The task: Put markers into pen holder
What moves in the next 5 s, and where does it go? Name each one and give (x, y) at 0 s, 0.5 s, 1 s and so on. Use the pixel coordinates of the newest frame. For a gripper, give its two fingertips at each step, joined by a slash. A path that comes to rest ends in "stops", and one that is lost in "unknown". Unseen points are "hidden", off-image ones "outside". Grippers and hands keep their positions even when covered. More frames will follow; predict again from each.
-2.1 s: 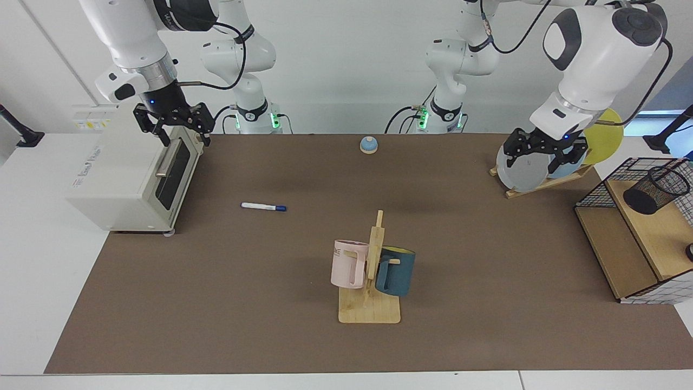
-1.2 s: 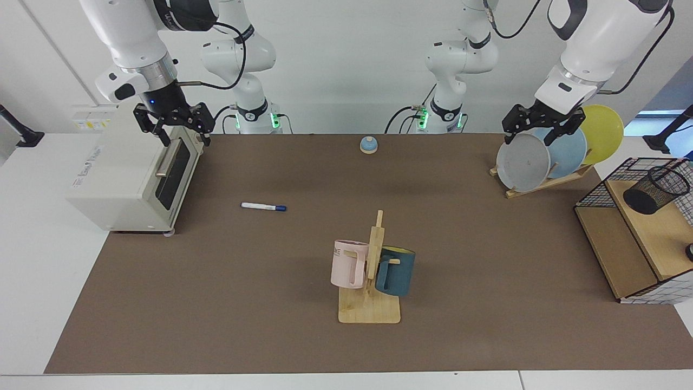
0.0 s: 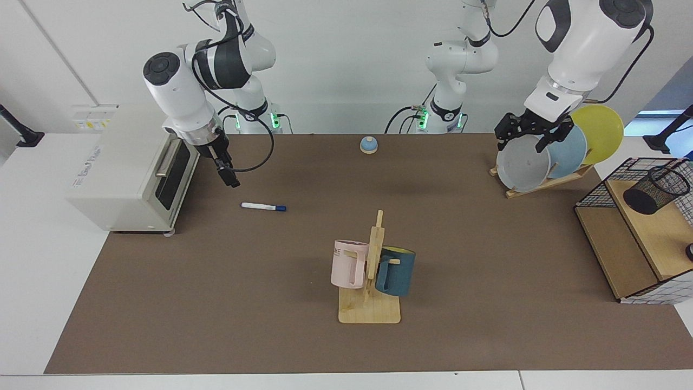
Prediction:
white marker with blue cap: (264, 207) (264, 207) (264, 207) (264, 207) (264, 207) (265, 205) (286, 196) (336, 179) (375, 164) (406, 154) (411, 152)
robot's left gripper: (501, 148)/(537, 150) (499, 159)/(533, 160) (493, 156)/(529, 164) (491, 154)/(525, 170) (492, 151)/(516, 174) (493, 151)/(516, 175) (489, 152)/(513, 175) (482, 150)/(502, 176) (461, 151)/(471, 176) (427, 145)/(434, 169) (419, 148)/(423, 166)
robot's right gripper: (228, 161)/(236, 185) (240, 178)/(242, 202) (240, 193)/(239, 218) (250, 195)/(250, 220) (251, 197)/(250, 217) (251, 207)/(252, 211) (259, 202)/(259, 206) (319, 185)/(320, 189) (359, 172)/(359, 177) (391, 160)/(392, 164) (397, 157)/(397, 161)

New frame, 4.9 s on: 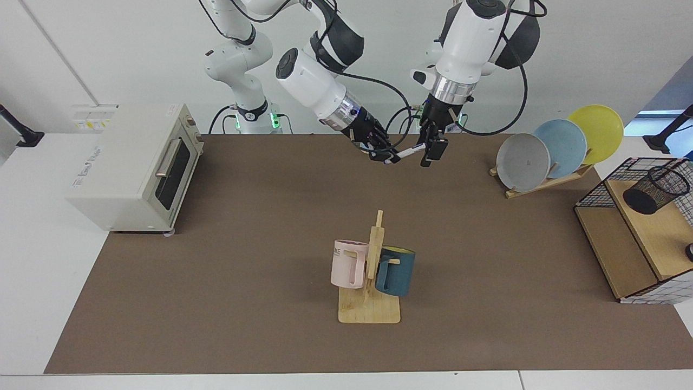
white marker with blue cap: (410, 152) (413, 154) (416, 159) (457, 164) (520, 166) (586, 162) (642, 156) (684, 165) (689, 176) (682, 182) (670, 182)
robot's left gripper: (419, 145)/(424, 166) (419, 155)/(420, 160) (427, 158)/(428, 162) (470, 161)/(472, 165) (531, 160)/(535, 164) (602, 151)/(608, 155) (661, 136)/(667, 140) outside outside outside outside
robot's right gripper: (397, 157)/(397, 161) (395, 160)/(396, 164) (386, 154)/(392, 170) (320, 161)/(339, 178) (241, 160)/(270, 168) (187, 146)/(224, 147) stops

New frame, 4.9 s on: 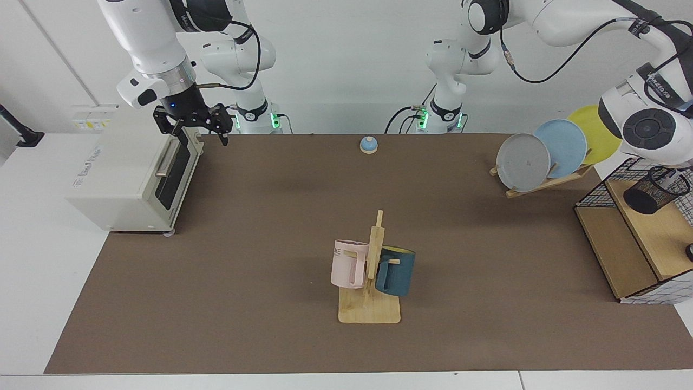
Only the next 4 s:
white marker with blue cap: (671, 181) (664, 184) (657, 186) stops
robot's left gripper: outside (686, 146)/outside (608, 167)/(635, 196) (547, 179)/(577, 200) (516, 187)/(549, 200) (492, 179)/(527, 185) (502, 157)/(538, 161) stops

